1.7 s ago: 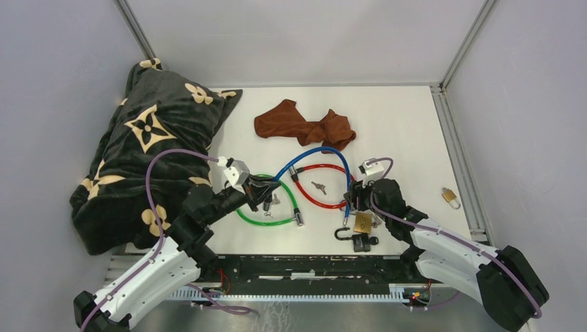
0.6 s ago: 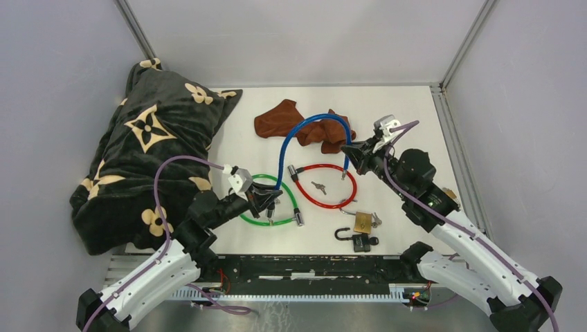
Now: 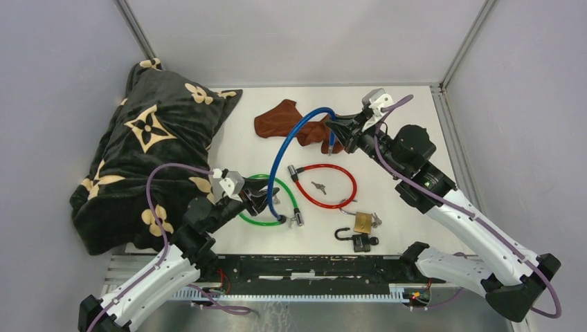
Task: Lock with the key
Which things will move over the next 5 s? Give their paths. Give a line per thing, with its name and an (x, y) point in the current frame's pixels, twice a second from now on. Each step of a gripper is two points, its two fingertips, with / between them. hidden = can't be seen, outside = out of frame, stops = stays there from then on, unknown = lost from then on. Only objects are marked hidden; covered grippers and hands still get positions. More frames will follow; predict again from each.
blue cable lock: (297, 159) (302, 139) (297, 132) (286, 134) (240, 168) (207, 193) (183, 168) (182, 161) stops
silver keys of blue lock: (291, 221) (300, 191) (284, 192) (276, 195) (256, 172) (237, 172) (244, 177) stops
robot's left gripper: (272, 179)/(279, 187) (255, 171)/(268, 182) (266, 176)/(280, 188) (267, 173)/(267, 173) (226, 177)/(227, 177) (201, 183)/(201, 184) (195, 163)/(195, 164) stops
robot's right gripper: (330, 117)/(330, 116) (333, 106)/(333, 106) (338, 101)/(338, 101) (327, 107)/(327, 106) (272, 128)/(273, 128) (240, 152)/(240, 152) (218, 146)/(218, 146) (219, 139)/(219, 138) stops

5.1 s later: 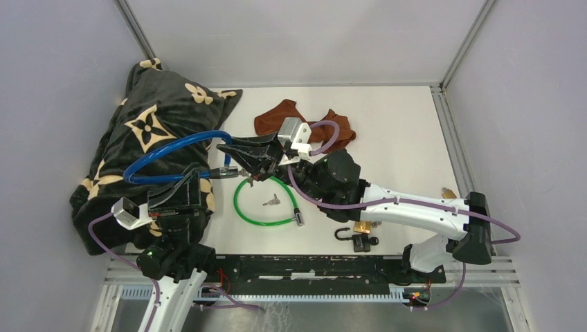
robot's right gripper: (220, 140)/(220, 140) (222, 148)/(222, 147) (218, 155)/(221, 150) (221, 165)/(226, 149) (225, 187)/(231, 149) (249, 173)/(253, 142) (244, 180)/(244, 159) (243, 176)/(243, 172) (241, 176)/(241, 176) (241, 168)/(241, 168) (245, 168)/(245, 168)

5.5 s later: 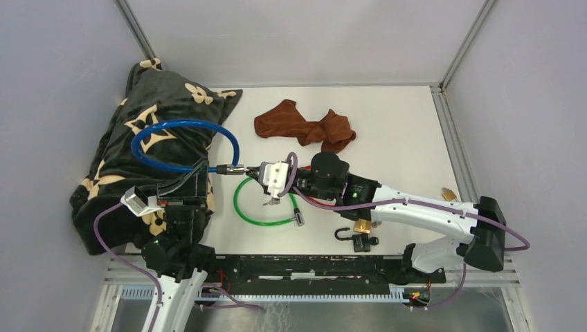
blue cable lock: (186, 148) (189, 150) (192, 152) (196, 151) (200, 150) (200, 149) (201, 149) (210, 144) (214, 137) (279, 129) (378, 138)
silver keys of blue lock: (251, 172) (252, 175) (253, 177) (257, 178) (256, 178) (254, 177) (254, 175) (289, 166) (324, 148) hidden hidden
robot's left gripper: (204, 158)/(204, 158) (205, 158)/(206, 158) (209, 159)/(209, 159) (211, 160)/(211, 161) (212, 160)/(212, 160) (211, 160)/(212, 160) (211, 160)/(212, 160) (218, 160)/(218, 161) (215, 158)/(215, 158) (248, 109)/(249, 109) (353, 138)/(354, 139)
robot's right gripper: (247, 170)/(248, 167) (249, 177)/(254, 154) (232, 163)/(234, 148) (237, 150)/(237, 149) (253, 170)/(258, 141) (253, 185)/(254, 167) (248, 174)/(248, 173) (285, 169)/(285, 169) (318, 157)/(318, 157) (397, 133)/(397, 133) (440, 129)/(440, 129)

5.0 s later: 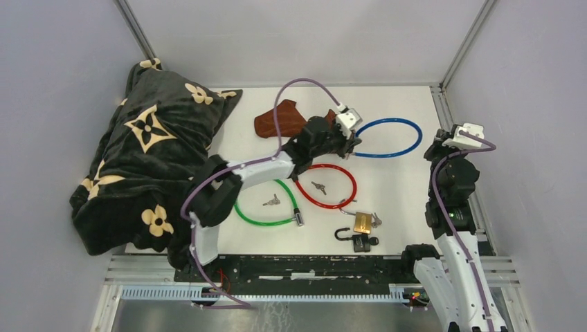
blue cable lock: (385, 138) (407, 159) (397, 193) (397, 199) stops
silver keys of blue lock: hidden hidden (419, 131) hidden (393, 208) hidden (394, 201) stops
large brass padlock with keys: (363, 221) (363, 221) (363, 221) (363, 221) (363, 221) (363, 221) (363, 221) (363, 221) hidden (354, 208) (347, 214)
robot's left gripper: (360, 137)/(361, 138) (392, 146)/(392, 147) (385, 169)/(383, 187) (373, 179)/(364, 203) (346, 149)/(349, 175) (287, 160)/(301, 182) (270, 169)/(285, 189) (269, 168)/(285, 190) (271, 170)/(286, 191) (298, 201)/(303, 222) (330, 223)/(326, 239)
robot's right gripper: (442, 129)/(442, 129) (443, 133)/(443, 133) (420, 134)/(420, 134) (396, 176)/(396, 176) (386, 193)/(399, 195) (354, 202)/(373, 199) (354, 221)/(374, 219) (353, 221)/(371, 219) (356, 227)/(371, 226) (355, 220)/(368, 217) (348, 228)/(360, 223)

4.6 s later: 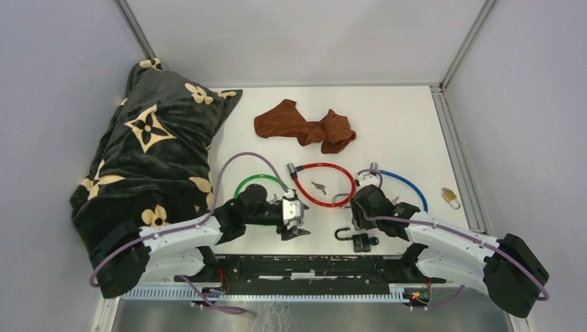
large brass padlock with keys: (354, 208) (344, 216) (342, 220) (341, 221) (340, 221) (331, 219) (317, 220) (313, 220) (313, 221) (308, 228) (312, 226)
robot's left gripper: (309, 209)/(310, 231) (334, 219)/(330, 234) (333, 219)/(330, 227) (333, 221)/(331, 225) (332, 220)/(332, 220) (328, 220)/(328, 220) (304, 217)/(304, 217) (303, 217)/(303, 217) (302, 218)/(302, 218) (301, 220)/(301, 220) (295, 215)/(299, 228)
robot's right gripper: (354, 221)/(367, 218) (347, 229)/(359, 224) (346, 233)/(357, 227) (346, 233)/(357, 227) (344, 233)/(357, 226) (333, 215)/(349, 198) (325, 223)/(335, 200) (321, 236)/(326, 215) (310, 225)/(312, 209) (308, 225)/(308, 224) (314, 226)/(314, 224)

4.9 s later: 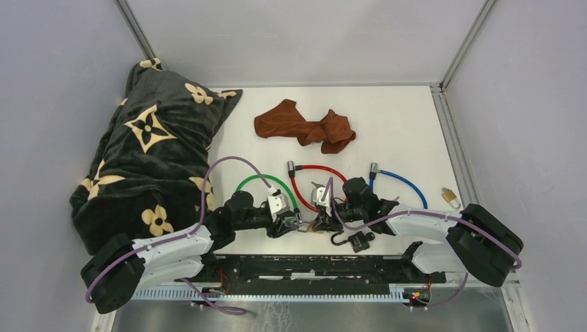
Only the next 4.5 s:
large brass padlock with keys: (312, 226) (312, 225) (312, 221) (313, 212) (317, 202) (317, 201) (316, 198) (314, 192) (312, 185) (316, 190)
robot's left gripper: (296, 215)/(299, 226) (296, 214)/(299, 225) (298, 218)/(299, 225) (300, 216)/(300, 216) (303, 204)/(303, 204) (302, 205)/(302, 205) (304, 203)/(304, 203) (306, 197)/(306, 197) (305, 186)/(305, 186) (309, 192)/(309, 192)
robot's right gripper: (313, 226)/(313, 224) (311, 227)/(311, 225) (311, 224)/(311, 222) (310, 230)/(310, 204) (316, 213)/(316, 186) (316, 204)/(315, 200) (313, 204)/(313, 200) (311, 198)/(311, 193) (307, 190)/(307, 185) (304, 196)/(304, 192)

